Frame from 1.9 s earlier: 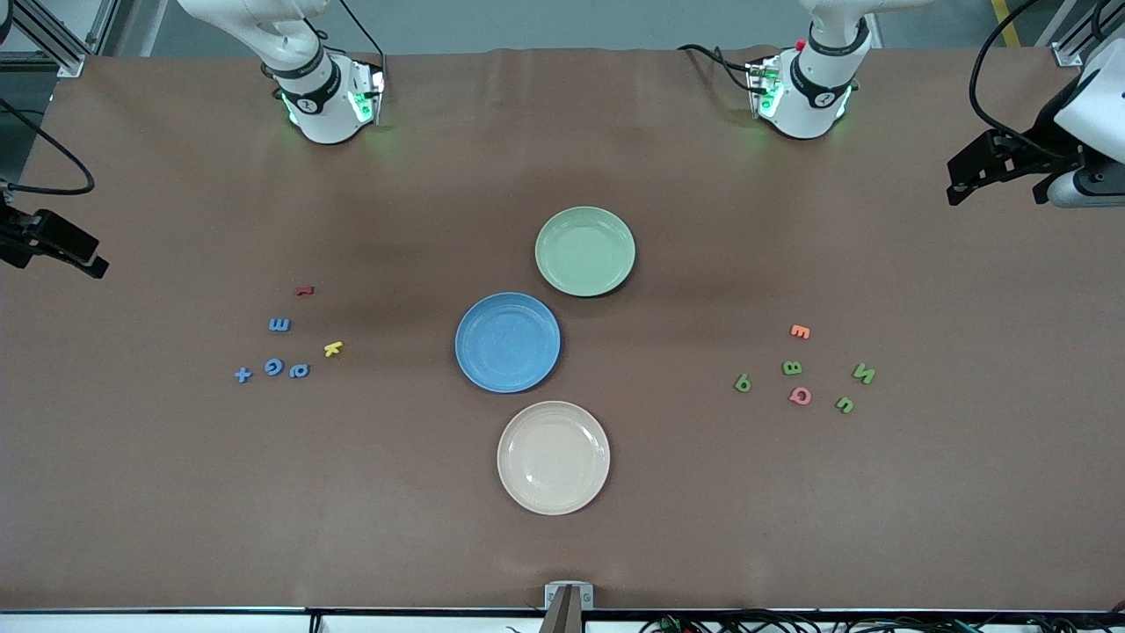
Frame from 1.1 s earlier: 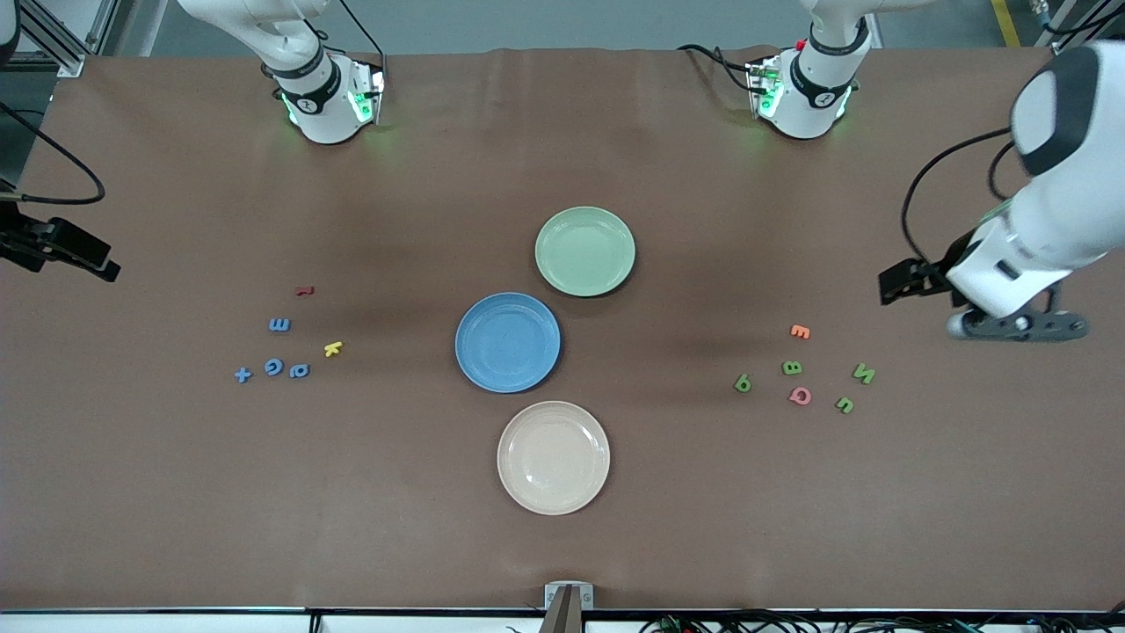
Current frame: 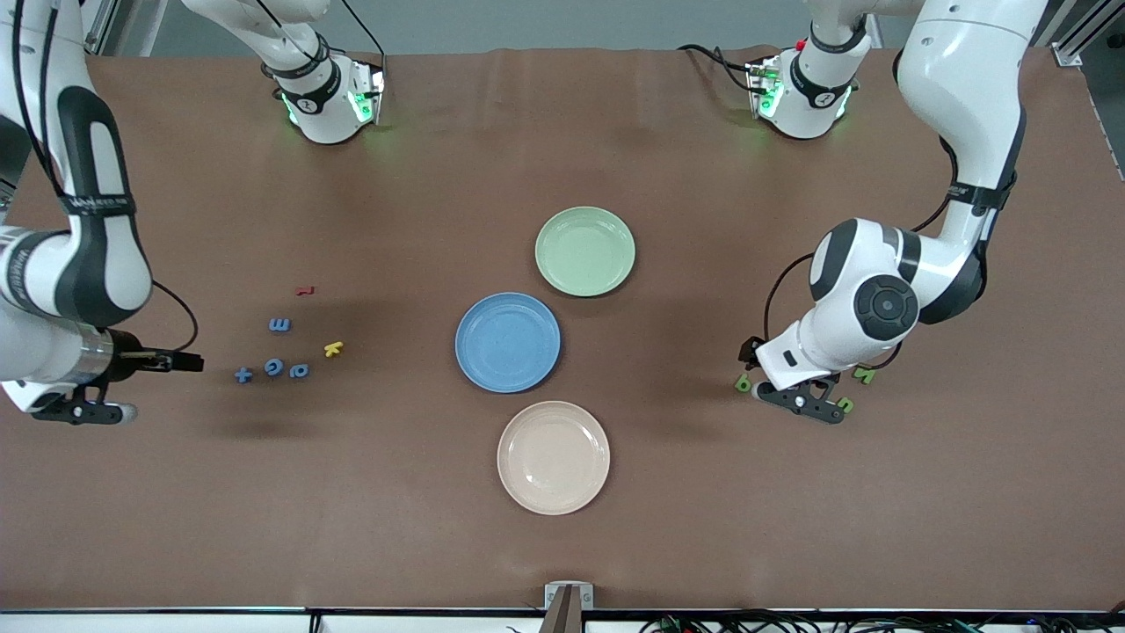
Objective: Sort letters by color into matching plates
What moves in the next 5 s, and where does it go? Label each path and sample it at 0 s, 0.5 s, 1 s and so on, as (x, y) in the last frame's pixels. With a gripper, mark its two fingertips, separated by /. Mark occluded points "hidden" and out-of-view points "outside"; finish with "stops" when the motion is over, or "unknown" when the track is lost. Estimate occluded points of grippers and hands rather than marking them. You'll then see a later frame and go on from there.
green lowercase letter b: (744, 383) hidden hidden hidden hidden hidden hidden hidden hidden (591, 260) (591, 260)
robot's left gripper: (749, 366)/(793, 381) (743, 371)/(777, 392) (735, 375)/(762, 393) (730, 379)/(751, 394) (734, 382)/(745, 390) (711, 364)/(724, 371) (654, 327)/(668, 331) (609, 285)/(622, 285) (586, 258)/(599, 256) (577, 271)/(619, 260) (646, 334)/(693, 325)
robot's right gripper: (147, 362)/(197, 365) (188, 375)/(232, 378) (206, 375)/(246, 379) (216, 374)/(253, 378) (222, 374)/(254, 377) (227, 375)/(251, 377) (230, 376)/(246, 377) (232, 374)/(247, 375) (263, 357)/(280, 358) (396, 322)/(413, 326) (483, 306)/(500, 309)

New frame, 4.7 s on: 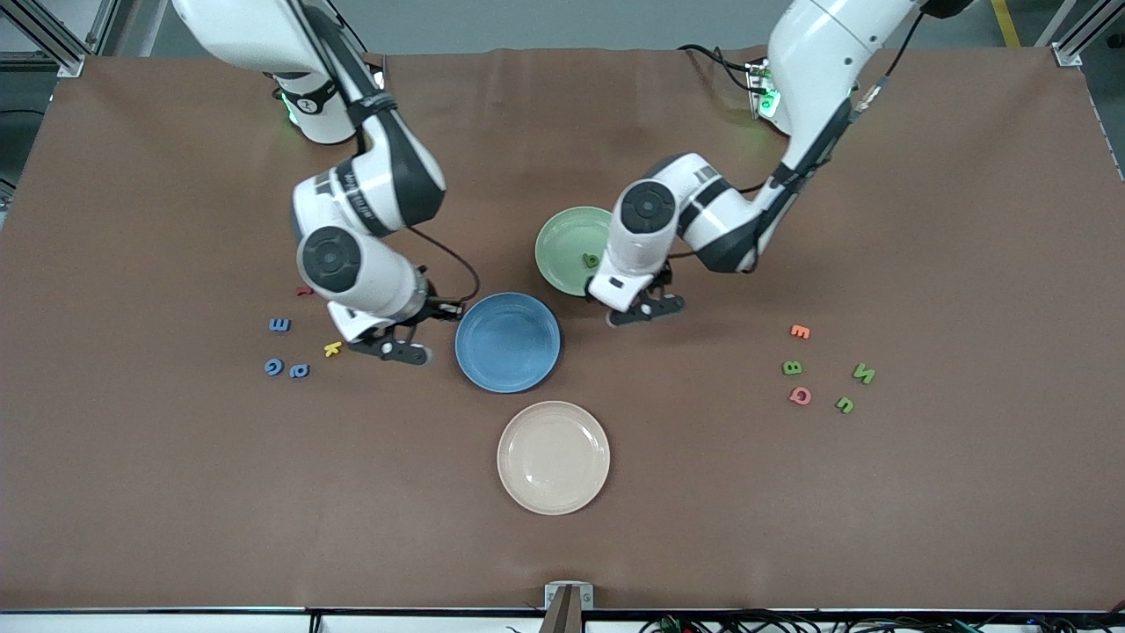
robot's left gripper: (602, 301)/(647, 291) (674, 349)/(721, 341) (747, 369)/(789, 362) (773, 367)/(811, 362) (774, 366)/(809, 363) (771, 369)/(803, 366) (777, 370)/(809, 367) (777, 369)/(806, 367) (786, 371)/(802, 369) (775, 370)/(792, 368) (705, 341)/(722, 339)
robot's right gripper: (436, 311)/(453, 314) (497, 311)/(513, 314) (503, 319)/(519, 322) (507, 316)/(523, 319) (502, 315)/(527, 319) (460, 300)/(506, 310) (363, 310)/(413, 320) (287, 336)/(335, 342) (271, 354)/(316, 357) (268, 370)/(312, 371) (278, 373)/(313, 374)

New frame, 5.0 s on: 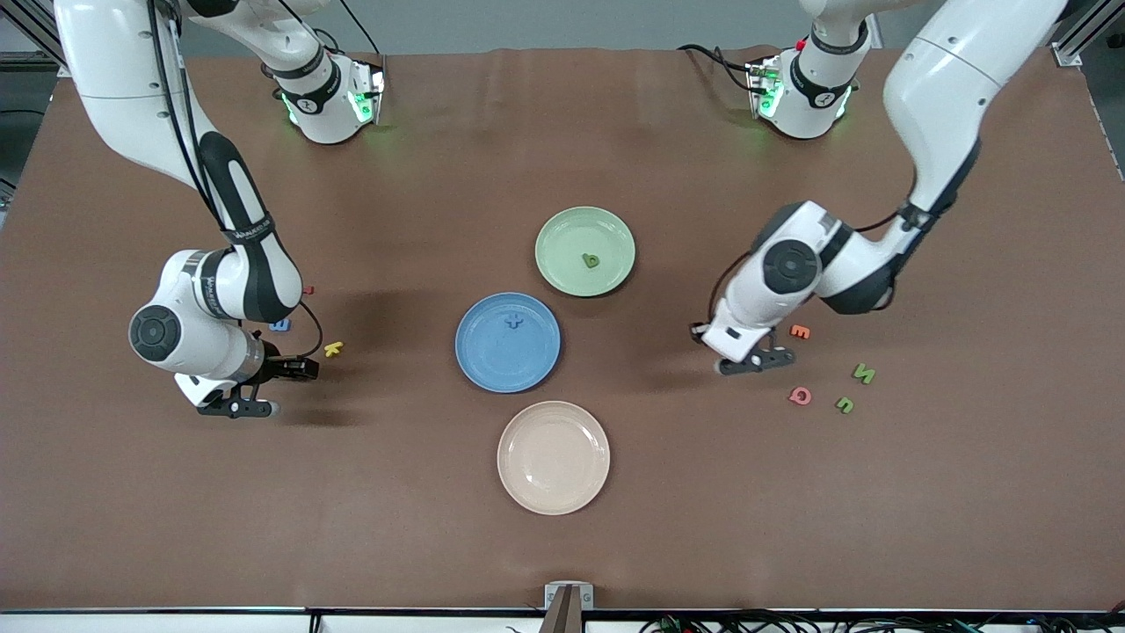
robot's left gripper: (707, 342)/(724, 339) (632, 299)/(649, 295) (596, 268)/(612, 262) (580, 263)/(613, 250) (615, 309)/(657, 293) (705, 356)/(751, 342) (773, 380)/(818, 364) (801, 399)/(838, 375) (827, 415)/(859, 389) stops
robot's right gripper: (278, 373)/(313, 374) (283, 373)/(314, 374) (282, 373)/(313, 374) (287, 373)/(315, 373) (291, 374)/(308, 375) (294, 373)/(311, 373) (334, 356)/(352, 357) (447, 331)/(465, 335) (503, 342)/(520, 347) (523, 337)/(540, 342) (510, 337)/(546, 347)

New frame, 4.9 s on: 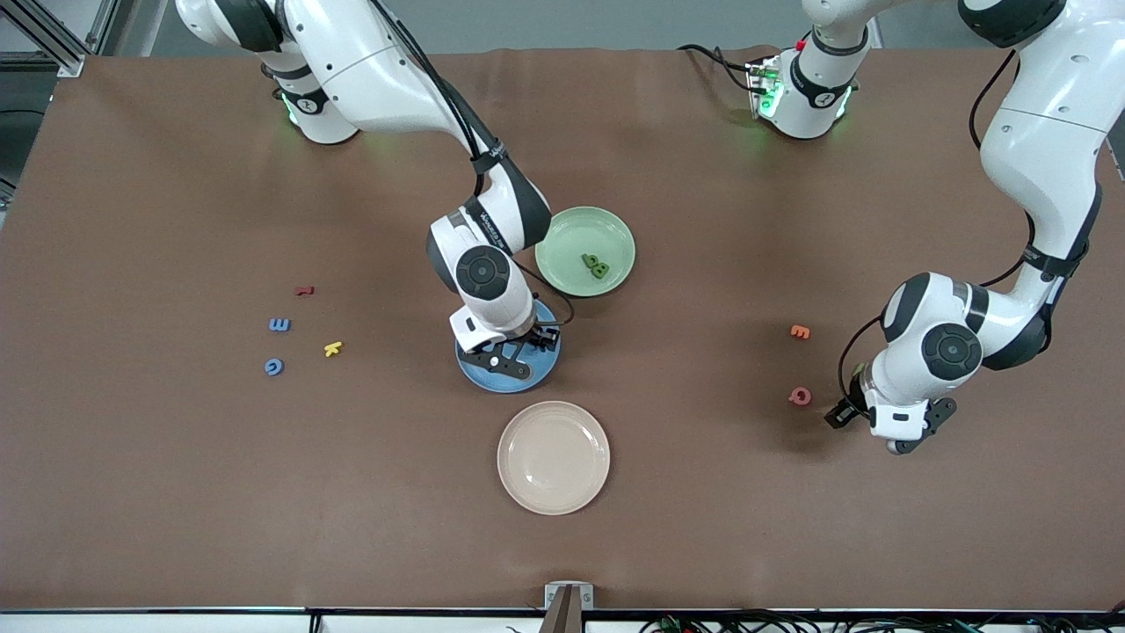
robot's left gripper: (833, 418)/(856, 397) (834, 418)/(856, 398) (836, 416)/(857, 398) (840, 414)/(850, 405) (824, 405)/(834, 397) (745, 351)/(758, 345) (650, 294)/(662, 288) (601, 257)/(613, 251) (591, 262)/(623, 246) (645, 324)/(687, 303) (745, 365)/(791, 350)
robot's right gripper: (514, 337)/(544, 346) (462, 338)/(509, 348) (353, 344)/(401, 348) (237, 365)/(285, 361) (228, 377)/(273, 369) (244, 377)/(285, 369) (257, 371)/(290, 364) (262, 369)/(288, 364) (268, 368)/(284, 365) (266, 371)/(282, 368) (307, 357)/(325, 355)

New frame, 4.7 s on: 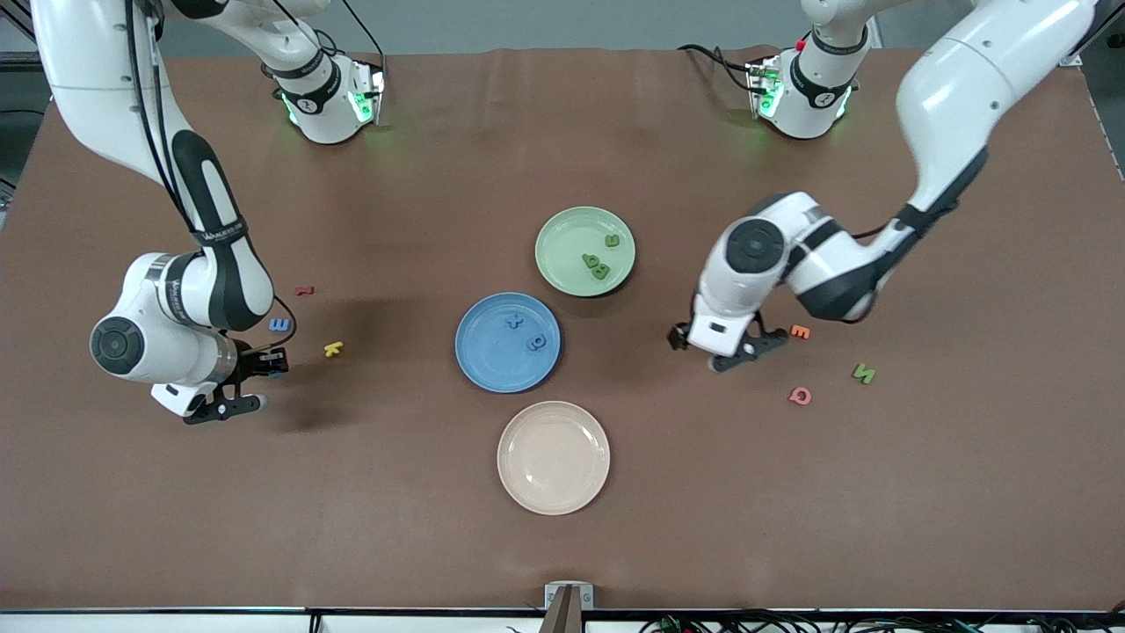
robot's left gripper: (685, 345)/(729, 326) (783, 370)/(830, 361) (850, 372)/(900, 379) (862, 372)/(905, 394) (860, 368)/(893, 391) (858, 365)/(887, 386) (855, 367)/(882, 386) (859, 372)/(873, 383) (846, 373)/(860, 384) (797, 359)/(813, 368) (728, 340)/(744, 346)
robot's right gripper: (268, 370)/(284, 367) (360, 347)/(378, 347) (474, 324)/(491, 326) (482, 337)/(500, 339) (480, 342)/(497, 343) (476, 338)/(505, 339) (425, 318)/(474, 321) (299, 324)/(347, 326) (251, 338)/(296, 340) (239, 342)/(284, 342) (254, 334)/(291, 333)

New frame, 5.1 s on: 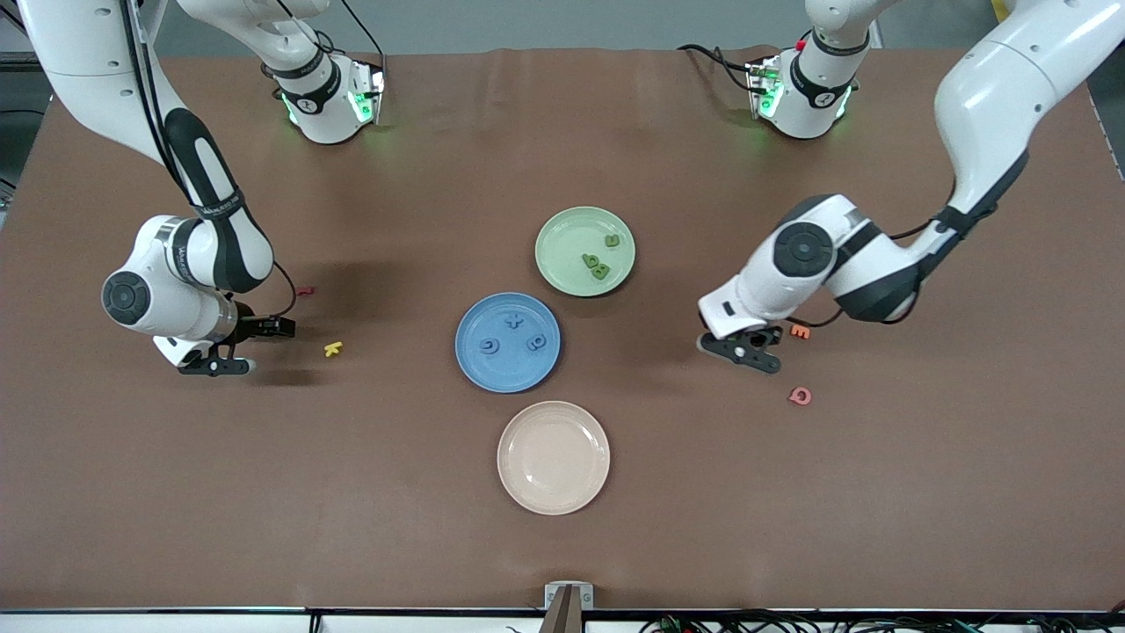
robot's left gripper: (718, 336)/(735, 342) (645, 299)/(662, 301) (593, 254)/(609, 254) (580, 236)/(595, 234) (580, 236)/(596, 234) (582, 241)/(597, 239) (575, 248)/(596, 244) (563, 266)/(606, 256) (604, 313)/(651, 299) (678, 355)/(732, 342) (763, 361)/(825, 355)
robot's right gripper: (254, 333)/(291, 332) (259, 329)/(291, 329) (267, 329)/(285, 329) (266, 328)/(284, 328) (248, 341)/(268, 340) (369, 342)/(389, 343) (448, 354)/(468, 355) (498, 357)/(517, 358) (501, 363)/(519, 364) (488, 357)/(522, 358) (404, 270)/(459, 273)

